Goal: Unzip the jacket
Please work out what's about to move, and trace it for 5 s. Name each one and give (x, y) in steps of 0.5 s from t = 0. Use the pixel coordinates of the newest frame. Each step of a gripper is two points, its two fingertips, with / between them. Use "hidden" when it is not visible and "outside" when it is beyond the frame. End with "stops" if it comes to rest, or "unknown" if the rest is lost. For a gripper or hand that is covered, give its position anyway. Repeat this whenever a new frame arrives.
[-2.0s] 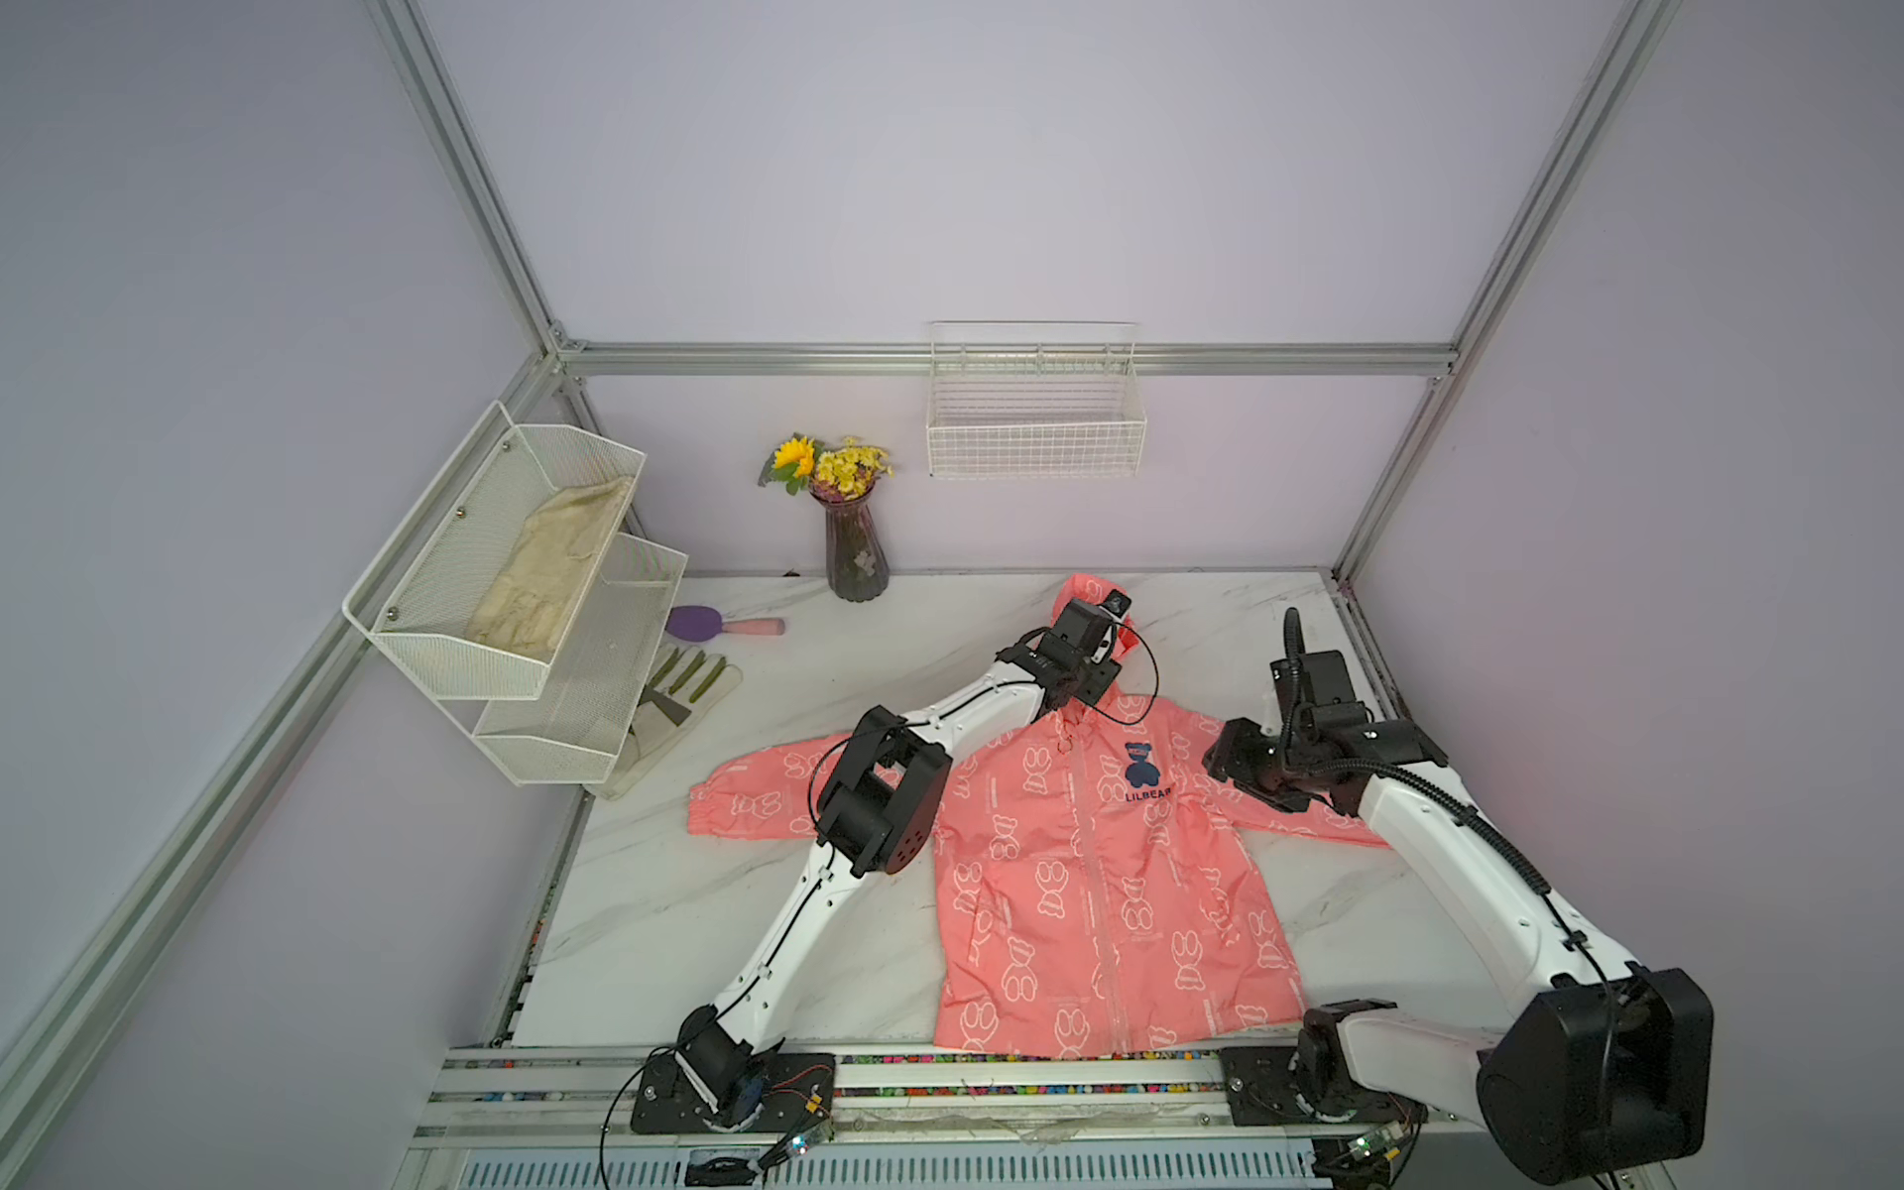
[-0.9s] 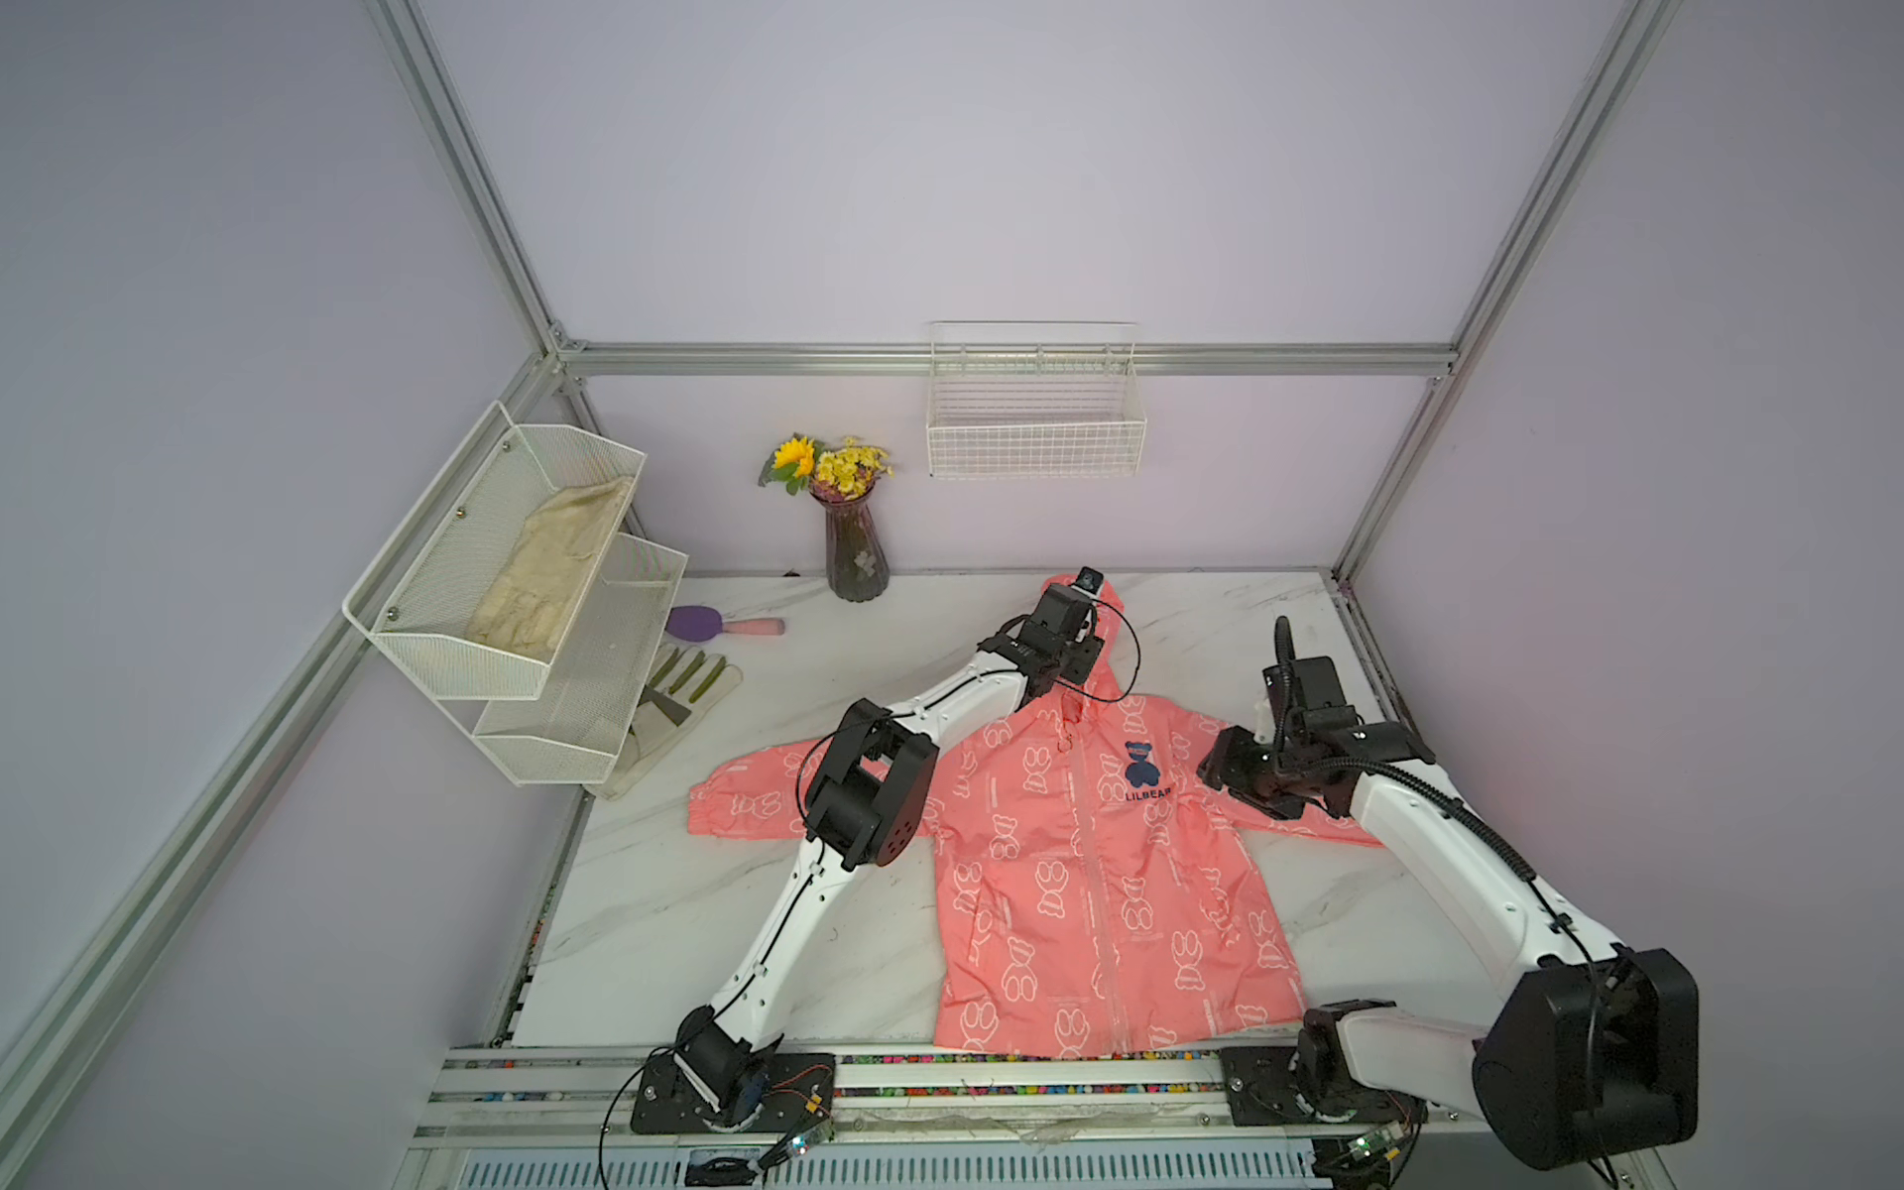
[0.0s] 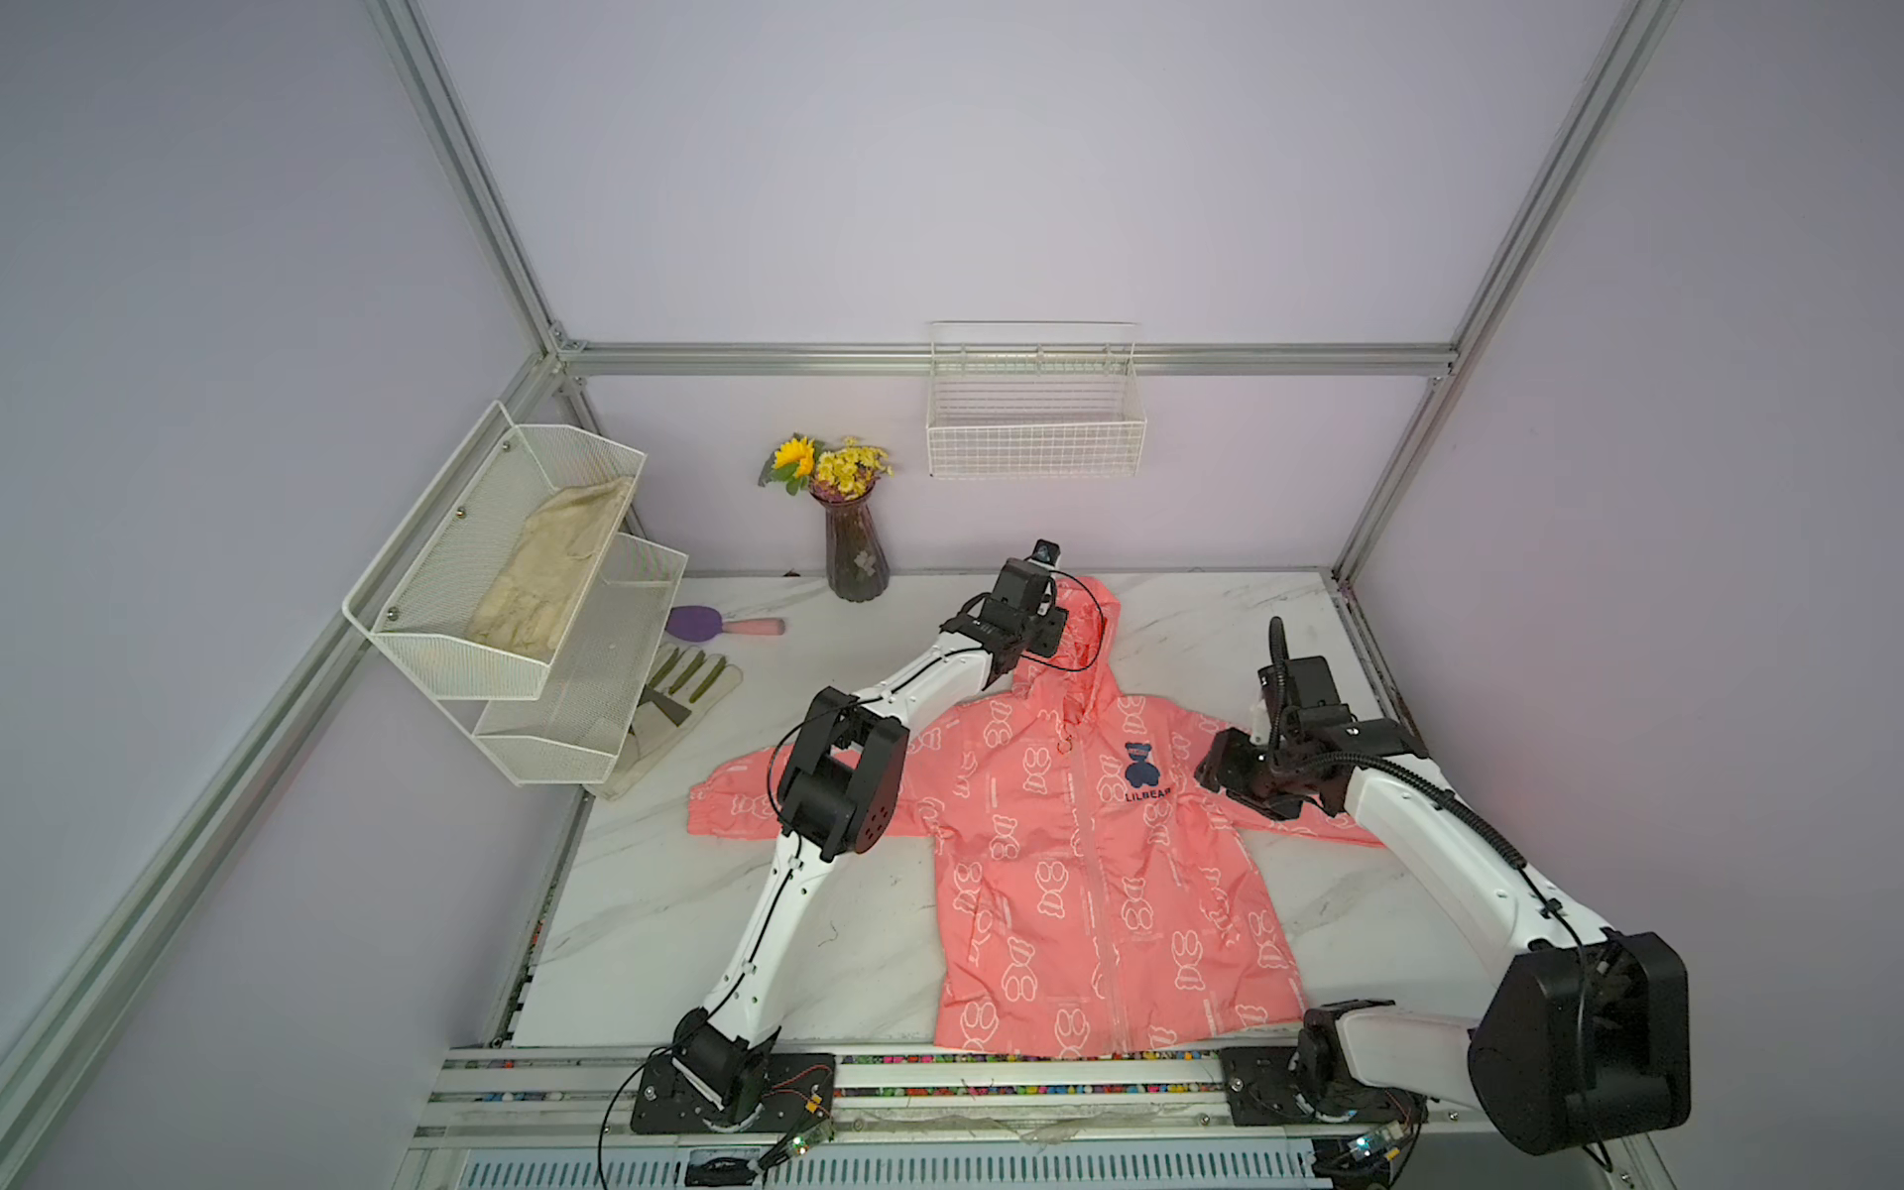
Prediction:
robot's left gripper: (1027, 606)/(1061, 618) (1041, 620)/(1050, 624) (1010, 594)/(1018, 597) (953, 596)/(986, 603) (975, 619)/(1008, 613) (995, 652)/(1029, 641) (1006, 625)/(1036, 615) (999, 635)/(1003, 635) (984, 613)/(985, 613) (931, 672)/(950, 664) (933, 636)/(955, 627)
robot's right gripper: (1198, 773)/(1235, 791) (1172, 733)/(1201, 746) (1114, 654)/(1145, 662) (1097, 640)/(1125, 645) (1102, 625)/(1129, 627) (1104, 633)/(1130, 635) (1106, 634)/(1130, 636) (1117, 632)/(1128, 634) (1129, 622)/(1130, 622) (1127, 670)/(1143, 672) (1113, 631)/(1126, 637)

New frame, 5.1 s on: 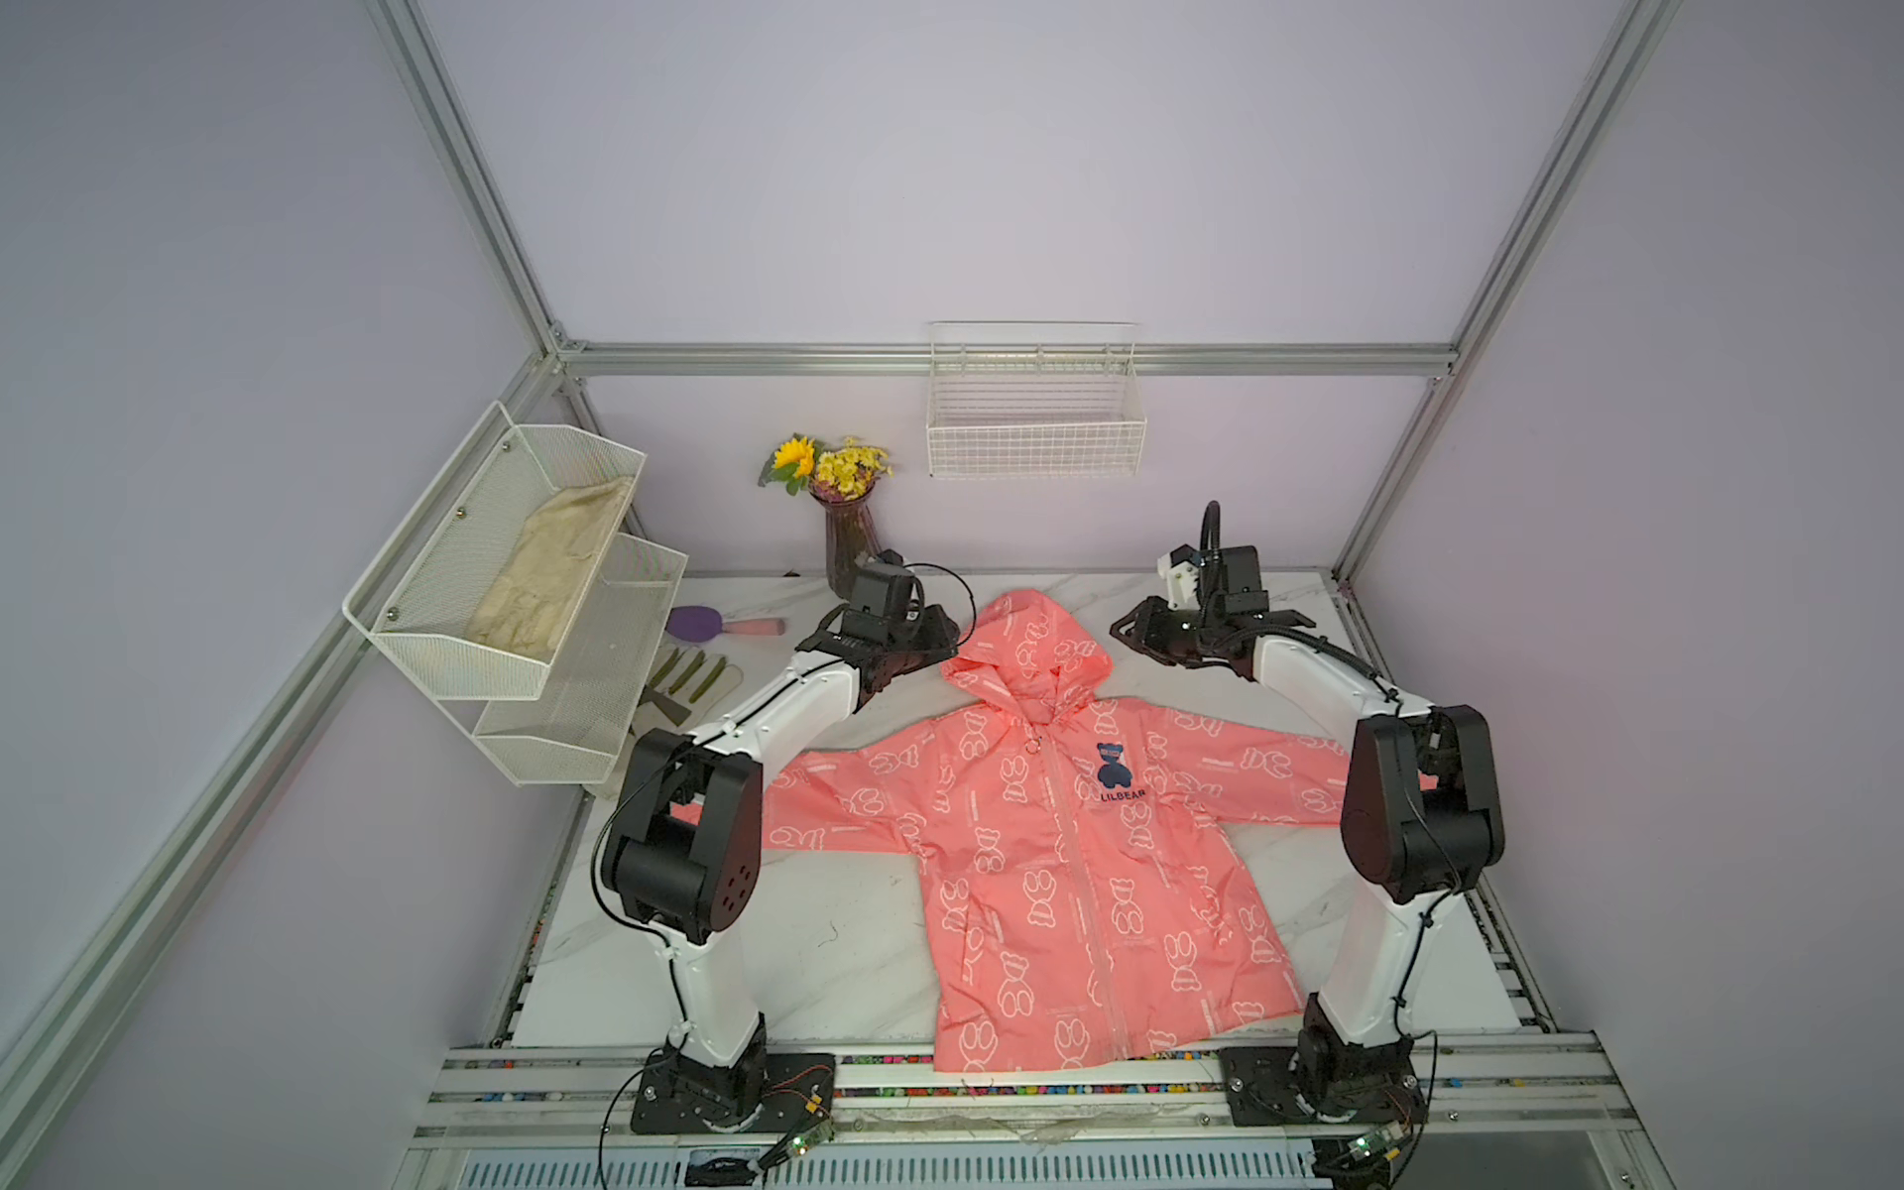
robot's left gripper: (935, 638)/(957, 629) (966, 609)/(970, 607) (980, 655)/(981, 654) (945, 626)/(948, 626) (937, 558)/(983, 613) (1009, 701)/(1012, 744) (1020, 704)/(1019, 740) (1024, 711)/(1022, 740) (1025, 721)/(1023, 741) (1027, 722)/(1026, 732) (1030, 717)/(1030, 718)
robot's right gripper: (1110, 630)/(1122, 636) (1090, 607)/(1091, 609) (1085, 661)/(1086, 661) (1121, 629)/(1123, 631) (1140, 632)/(1160, 632) (1127, 701)/(1152, 691) (1134, 745)/(1158, 737) (1125, 760)/(1147, 752) (1117, 770)/(1137, 762) (1109, 773)/(1127, 765) (1067, 759)/(1083, 759)

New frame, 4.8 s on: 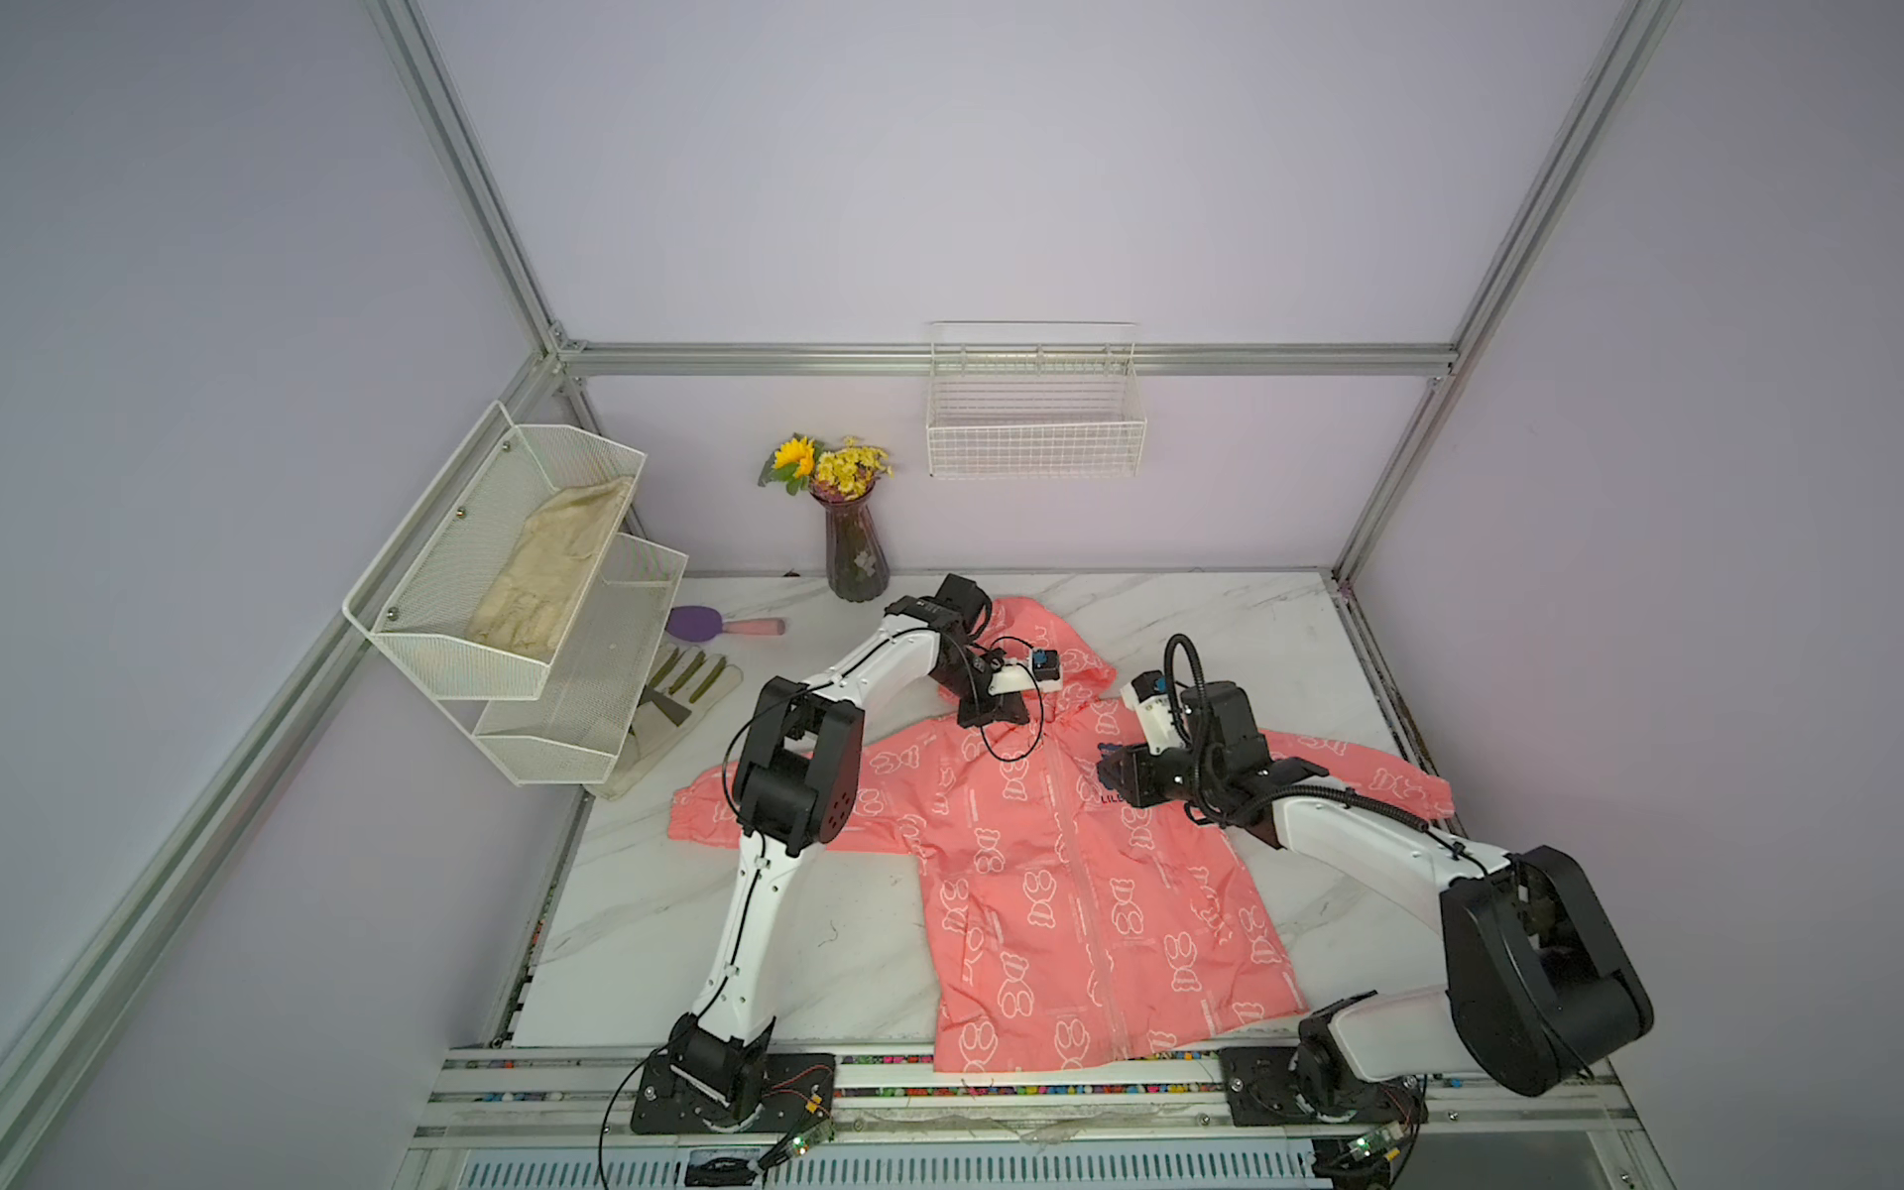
robot's right gripper: (1097, 769)/(1110, 766) (1034, 767)/(1053, 776) (1021, 759)/(1042, 774) (1019, 751)/(1035, 766) (1037, 747)/(1051, 763) (1029, 740)/(1042, 753) (1024, 736)/(1034, 746) (1021, 734)/(1030, 743) (1020, 721)/(1027, 724) stops

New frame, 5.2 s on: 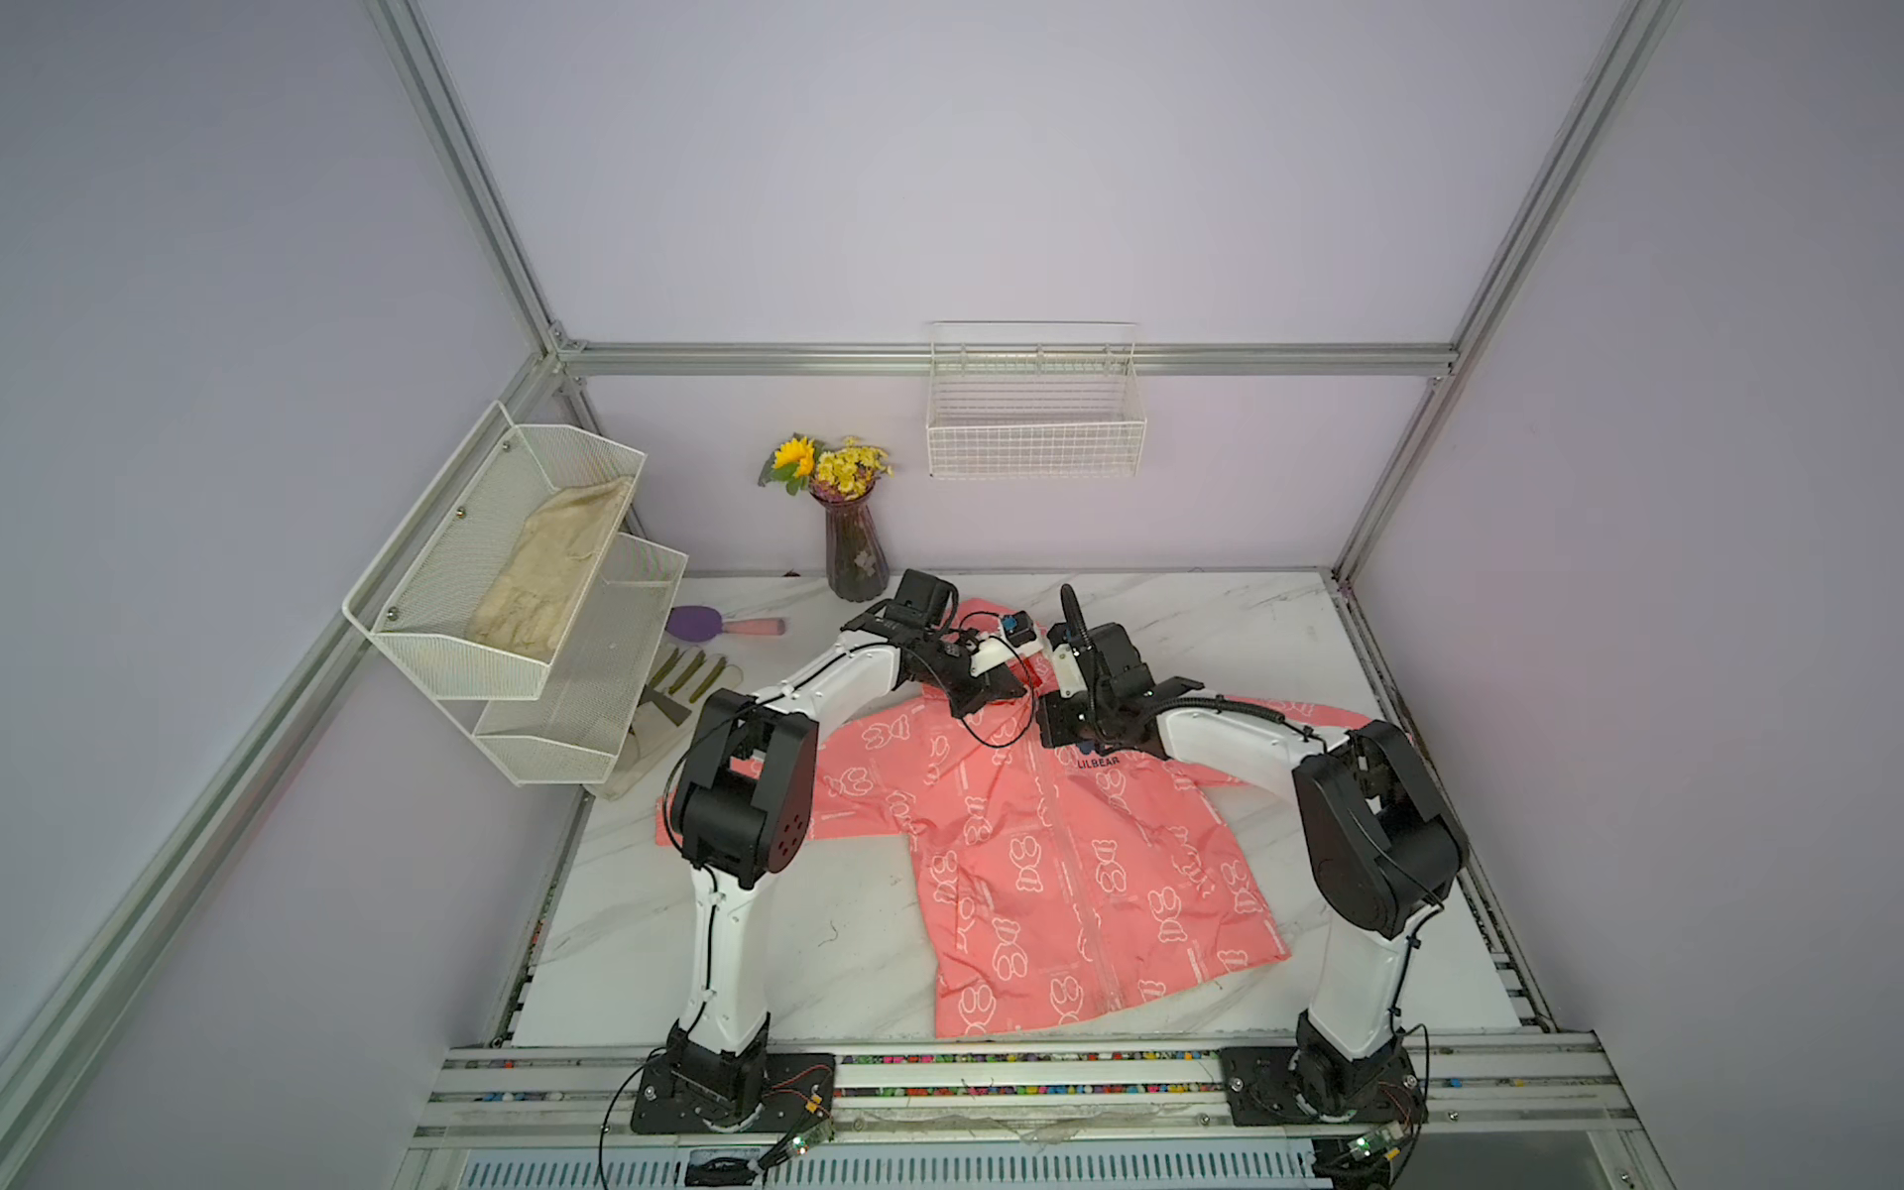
pink hooded jacket: (1050, 821) (1046, 811) (1039, 803) (1030, 790) stops
robot's left gripper: (1023, 690)/(1024, 691) (1006, 669)/(1007, 670) (997, 672)/(998, 672) (990, 665)/(991, 665) (991, 662)/(992, 663) (993, 670)/(994, 671) (995, 646)/(996, 646) (978, 627)/(994, 640) (886, 571)/(950, 595) (913, 767)/(962, 772) (922, 882)/(933, 880)
robot's right gripper: (1038, 719)/(1039, 718) (1031, 728)/(1032, 728) (1045, 824)/(1046, 823) (1063, 896)/(1064, 895) (1048, 963)/(1049, 962) (1070, 981)/(1071, 980) (1077, 969)/(1077, 967) (1065, 1013)/(1066, 1012) (1047, 917)/(1084, 906) (1112, 849)/(1114, 850) (1166, 858)/(1167, 859)

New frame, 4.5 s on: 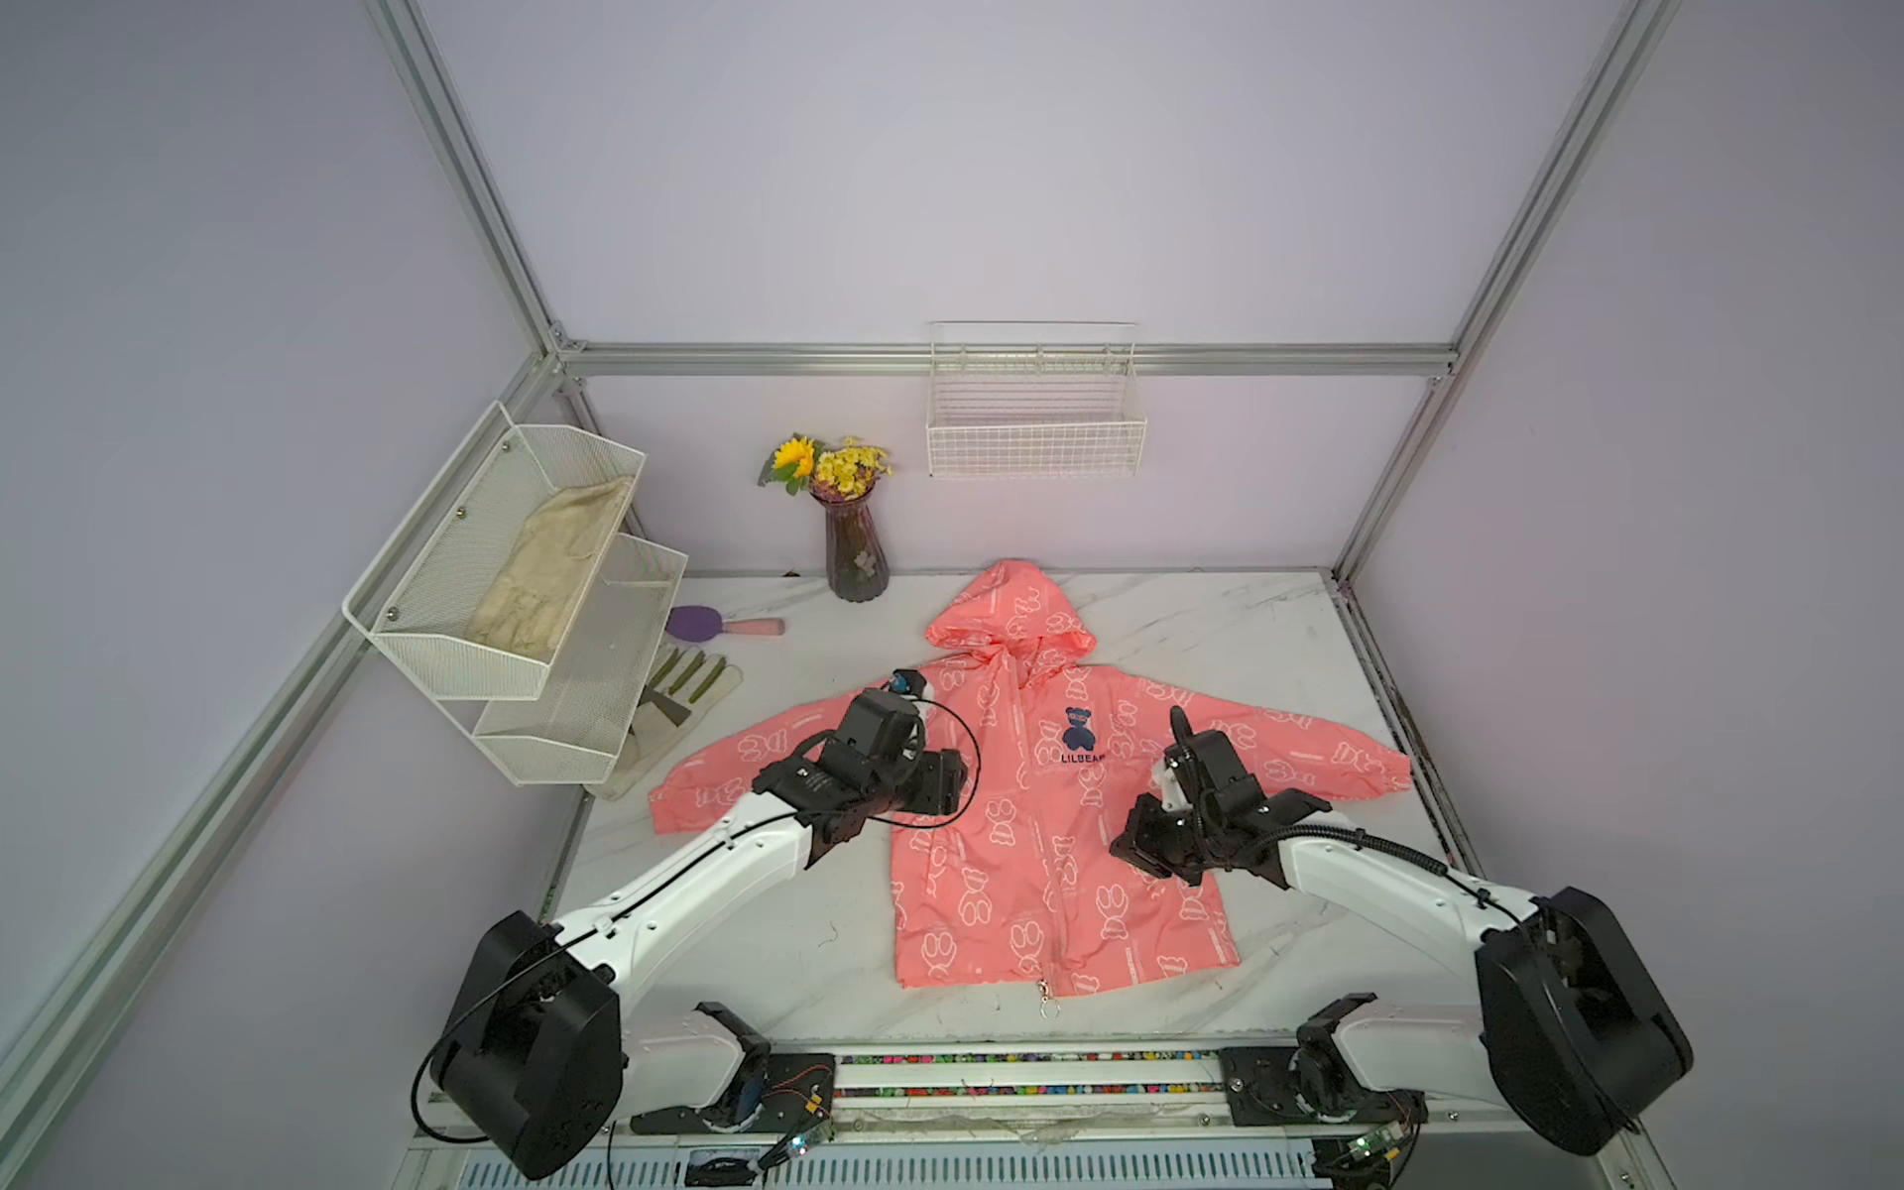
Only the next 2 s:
robot's left gripper: (913, 768)/(962, 772) (922, 882)/(933, 880) (898, 883)/(914, 879) (776, 711)/(868, 715) (665, 736)/(747, 708)
robot's right gripper: (1112, 849)/(1114, 850) (1166, 858)/(1167, 859) (1200, 833)/(1201, 835) (1234, 716)/(1294, 733) (1221, 750)/(1286, 761)

